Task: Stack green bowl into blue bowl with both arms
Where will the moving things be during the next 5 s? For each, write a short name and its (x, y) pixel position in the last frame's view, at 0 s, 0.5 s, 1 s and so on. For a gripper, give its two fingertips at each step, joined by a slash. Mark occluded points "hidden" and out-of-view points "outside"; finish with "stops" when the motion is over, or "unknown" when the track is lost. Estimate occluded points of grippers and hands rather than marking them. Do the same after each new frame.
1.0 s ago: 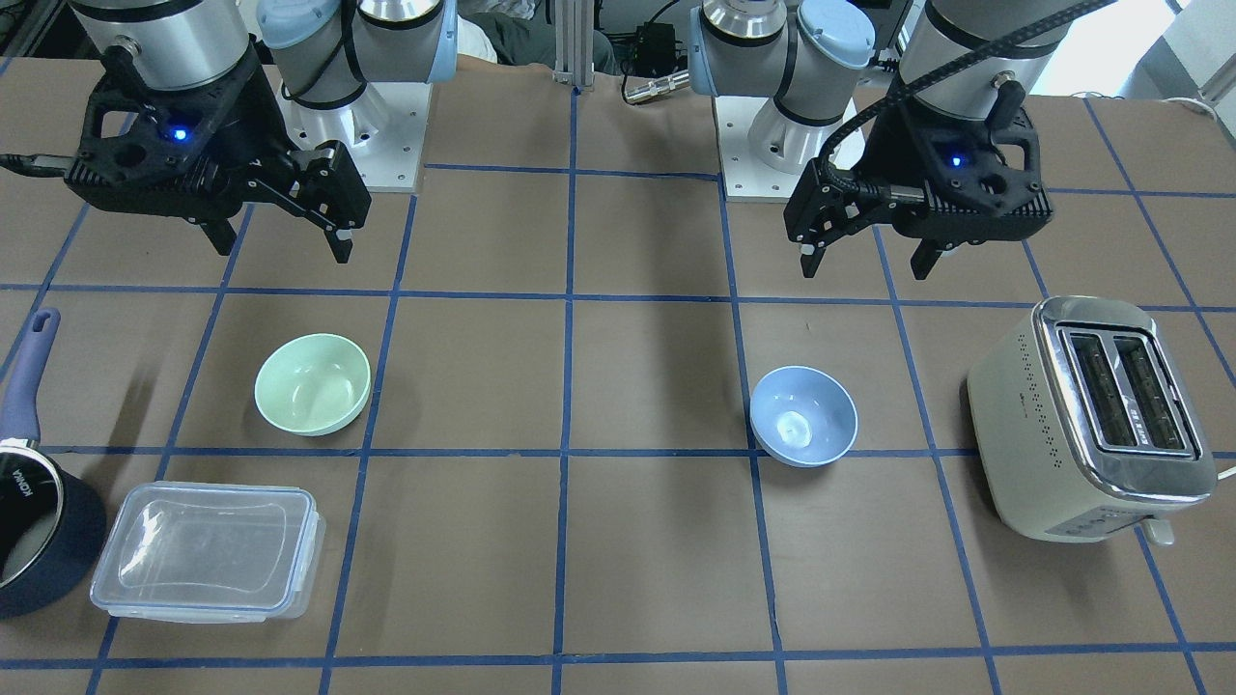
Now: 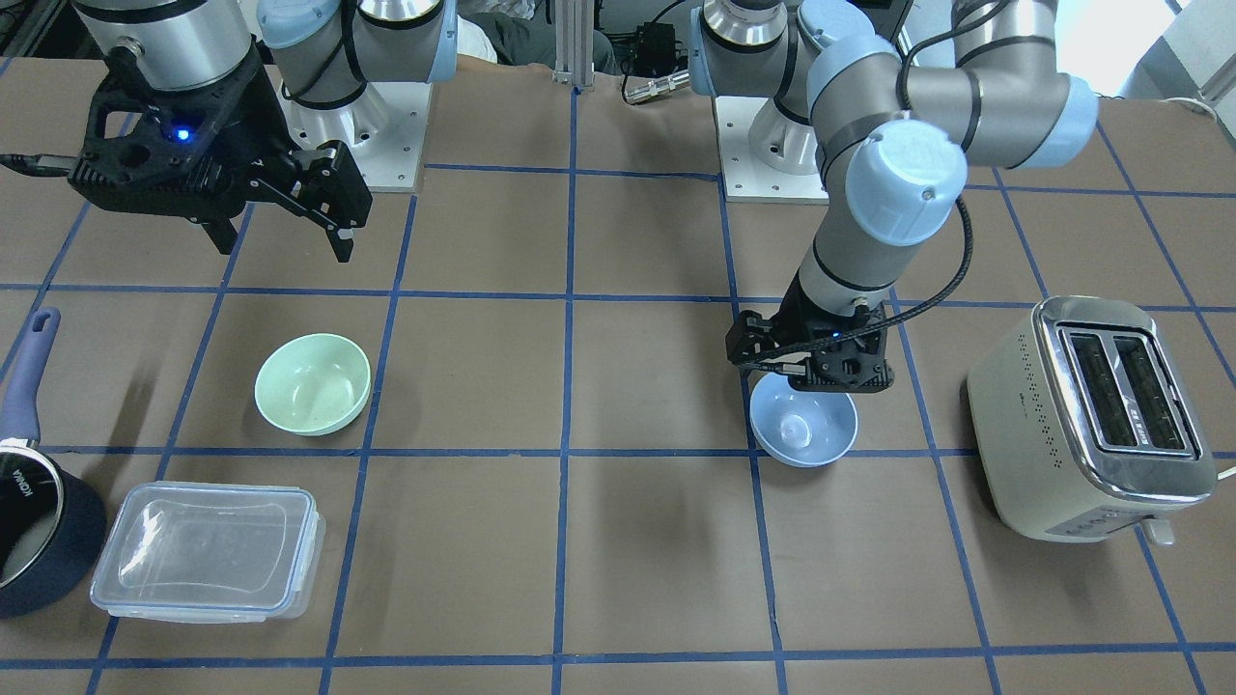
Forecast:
green bowl: (313, 384) (313, 384) (313, 384) (313, 384) (313, 384) (313, 384) (313, 384) (313, 384) (320, 385) (366, 392) (429, 396)
blue bowl: (803, 415) (797, 414) (791, 412) (776, 410) (668, 401) (611, 401) (583, 406) (564, 409) stops
robot's left gripper: (822, 378)/(747, 376) (787, 402)/(721, 400) (765, 411)/(719, 410) (721, 419)/(717, 419) (604, 412)/(600, 412) (545, 411)/(541, 411) (523, 407)/(520, 408) (572, 402)/(517, 407) (749, 351)/(662, 355) (894, 247)/(800, 241) (921, 278)/(825, 272)
robot's right gripper: (343, 254)/(237, 247) (345, 254)/(240, 248) (345, 254)/(240, 248) (344, 255)/(238, 249) (337, 256)/(232, 249) (232, 281)/(137, 272) (240, 347)/(169, 336) (300, 373)/(241, 364) (288, 380)/(273, 377) (295, 396)/(292, 396) (428, 385)/(425, 385)

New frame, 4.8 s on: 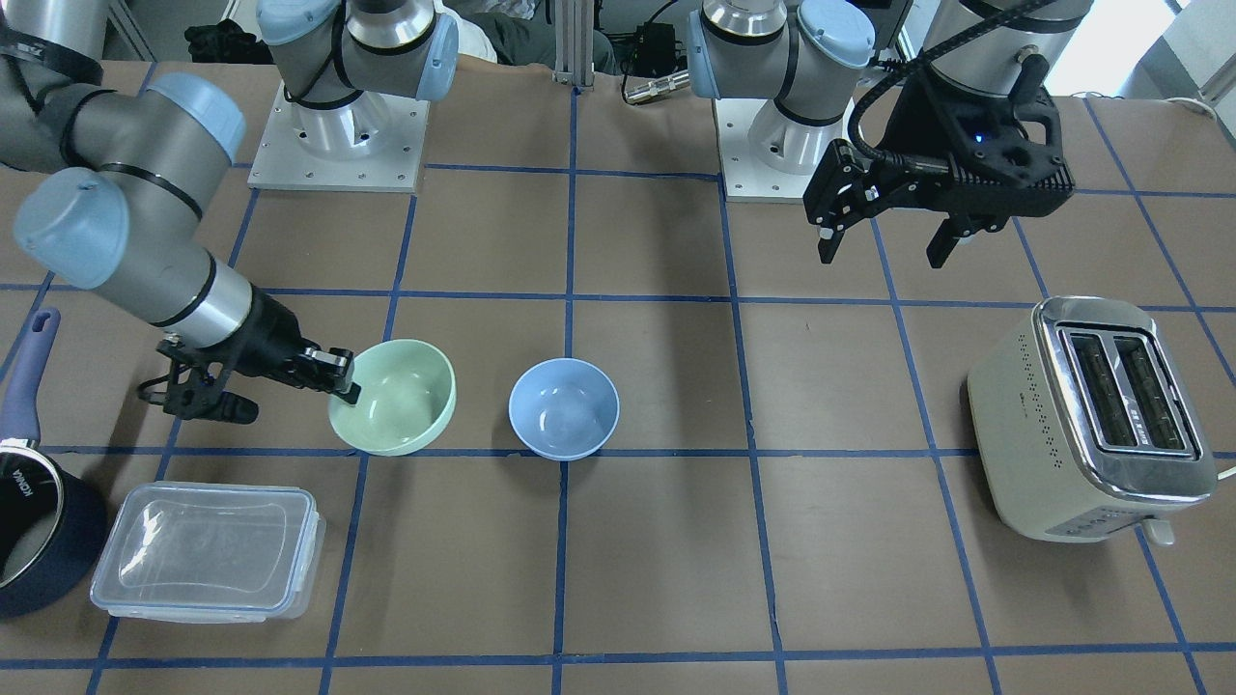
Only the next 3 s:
green bowl: (392, 396) (479, 397) (567, 398) stops
robot's left gripper: (923, 264)/(826, 258) (919, 285)/(822, 279) stops
robot's right gripper: (360, 394)/(356, 394) (500, 383)/(497, 383) (525, 392)/(521, 392) (542, 394)/(505, 391) (526, 348)/(443, 341) (488, 257)/(391, 255) (393, 231)/(297, 226)

